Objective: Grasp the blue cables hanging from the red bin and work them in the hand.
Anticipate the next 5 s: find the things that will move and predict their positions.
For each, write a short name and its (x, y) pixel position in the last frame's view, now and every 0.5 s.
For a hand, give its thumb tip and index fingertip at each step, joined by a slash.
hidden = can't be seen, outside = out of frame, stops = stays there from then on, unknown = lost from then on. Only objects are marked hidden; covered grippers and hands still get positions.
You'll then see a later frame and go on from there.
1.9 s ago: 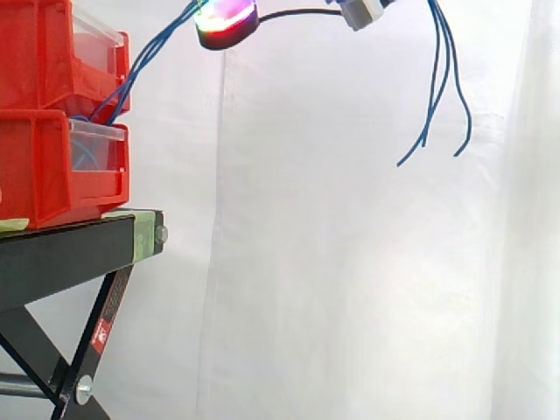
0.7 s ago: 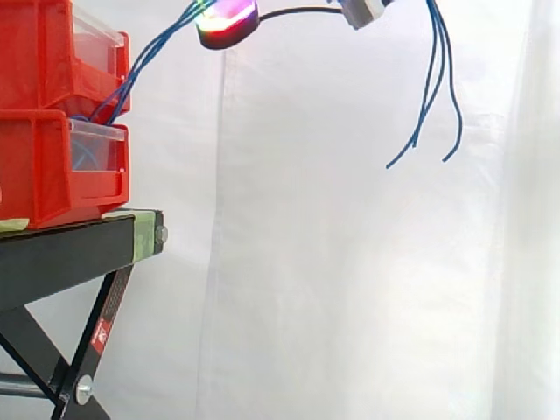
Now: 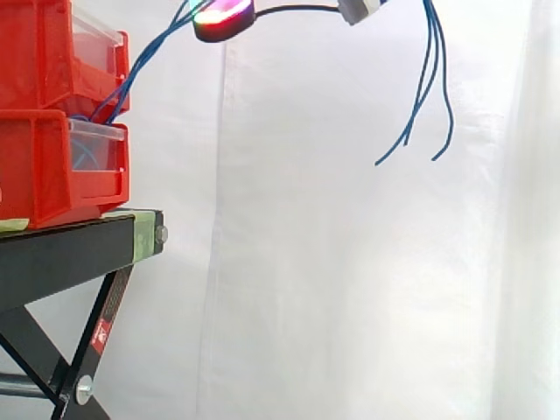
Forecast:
blue cable bundle: (276, 44) (264, 37) (255, 31) (250, 26) (245, 22) (240, 18) (242, 18) (244, 19) stops

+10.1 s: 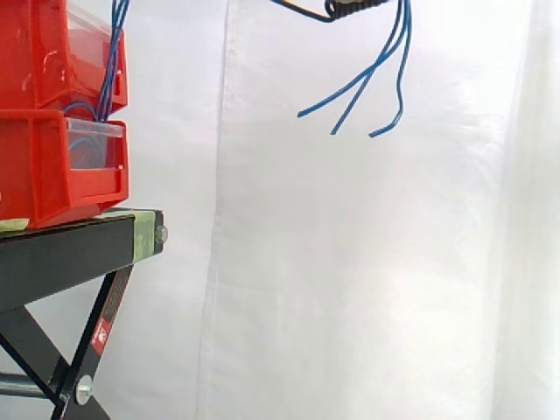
blue cable bundle: (240, 24) (241, 25) (242, 26) (240, 26) (239, 26) (238, 27) (236, 27) (241, 29) (245, 32) (249, 34) (253, 36)

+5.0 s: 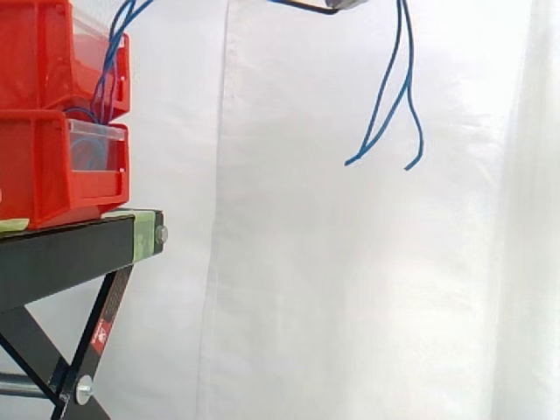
blue cable bundle: (253, 36) (252, 36) (251, 36) (254, 37) (257, 38) (259, 39) (260, 41) (263, 42) (265, 42) (269, 44) (283, 66)

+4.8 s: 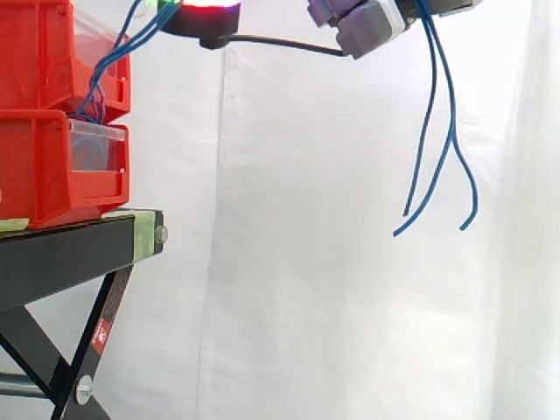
blue cable bundle: (289, 67) (275, 64) (271, 65) (289, 77) (309, 86) (295, 78) (286, 73) (284, 73) (287, 74) stops
robot hand with glowing fingertips: (200, 0)/(205, 0) (198, 0)/(208, 0) (204, 0)/(217, 0) (232, 0)/(246, 16) (258, 0)/(272, 35) (242, 0)/(253, 21) (232, 0)/(240, 13) (222, 0)/(230, 10) (219, 0)/(225, 10) (219, 0)/(221, 15) (220, 0)/(215, 21)

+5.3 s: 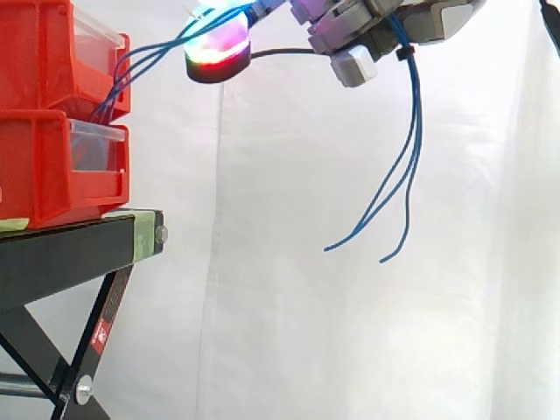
blue cable bundle: (283, 80) (267, 73) (253, 67) (247, 65) (246, 65) (247, 66) (249, 68) (251, 70) (248, 66) stops
robot hand with glowing fingertips: (221, 0)/(213, 24) (198, 0)/(197, 11) (179, 0)/(184, 0) (180, 0)/(186, 0) stops

